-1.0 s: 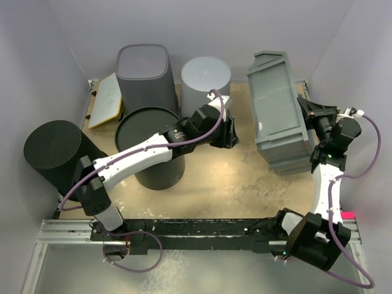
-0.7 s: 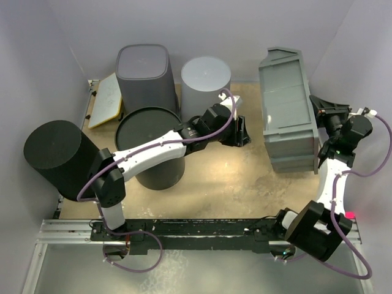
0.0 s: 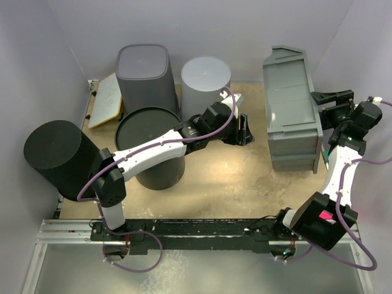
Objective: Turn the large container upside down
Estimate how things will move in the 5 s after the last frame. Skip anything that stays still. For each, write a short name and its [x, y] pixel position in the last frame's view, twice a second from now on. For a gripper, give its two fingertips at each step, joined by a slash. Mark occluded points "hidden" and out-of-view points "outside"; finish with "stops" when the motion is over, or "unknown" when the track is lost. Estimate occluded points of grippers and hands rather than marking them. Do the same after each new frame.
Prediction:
large grey plastic crate: [293, 111] [297, 112] [287, 117] [280, 119] [279, 118] [280, 119] [282, 119] [290, 117] [293, 114] [277, 118] [251, 127]
dark grey square bin: [147, 84] [147, 84] [147, 84] [147, 84] [147, 84] [147, 84] [147, 84] [147, 84] [147, 84] [143, 83] [137, 82]
light grey round bin: [205, 96] [205, 96] [205, 96] [205, 96] [205, 96] [205, 96] [205, 96] [205, 96] [205, 96] [201, 95] [194, 95]
yellow-edged whiteboard: [107, 100] [107, 100] [107, 100] [107, 100] [107, 100] [107, 100] [107, 100] [107, 100] [107, 100] [103, 101] [97, 101]
robot's left gripper: [242, 137]/[253, 139] [243, 138]/[254, 140] [244, 136]/[255, 138] [241, 126]/[252, 128] [237, 108]/[250, 110] [240, 117]/[251, 118] [256, 118]/[266, 119] [272, 117]/[281, 116] [280, 116]/[289, 114] [293, 121]/[301, 120] [302, 132]/[309, 131]
robot's right gripper: [313, 94]/[315, 110] [318, 99]/[329, 114] [312, 104]/[325, 118] [288, 104]/[298, 117] [299, 108]/[306, 115] [306, 112]/[307, 113] [308, 113]/[310, 115] [316, 111]/[317, 114] [320, 110]/[320, 112] [295, 128]/[295, 130] [286, 136]/[287, 139]

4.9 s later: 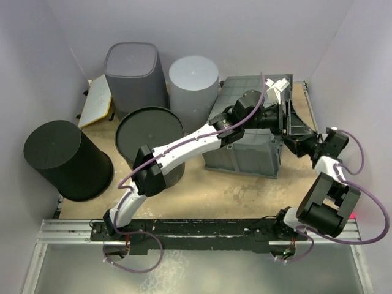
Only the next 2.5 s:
large grey plastic crate: [249, 127] [258, 132] [264, 138] [269, 139] [281, 141] [281, 141]
robot's left gripper: [303, 132]/[311, 131] [291, 131]/[300, 131] [228, 119]/[240, 119] [240, 138]/[251, 140] [206, 118]/[224, 121] [158, 123]/[178, 122]
robot's right gripper: [284, 137]/[284, 139] [298, 143]/[304, 154] [301, 122]/[312, 134] [289, 114]/[303, 124] [280, 112]/[300, 120] [265, 123]/[282, 128]

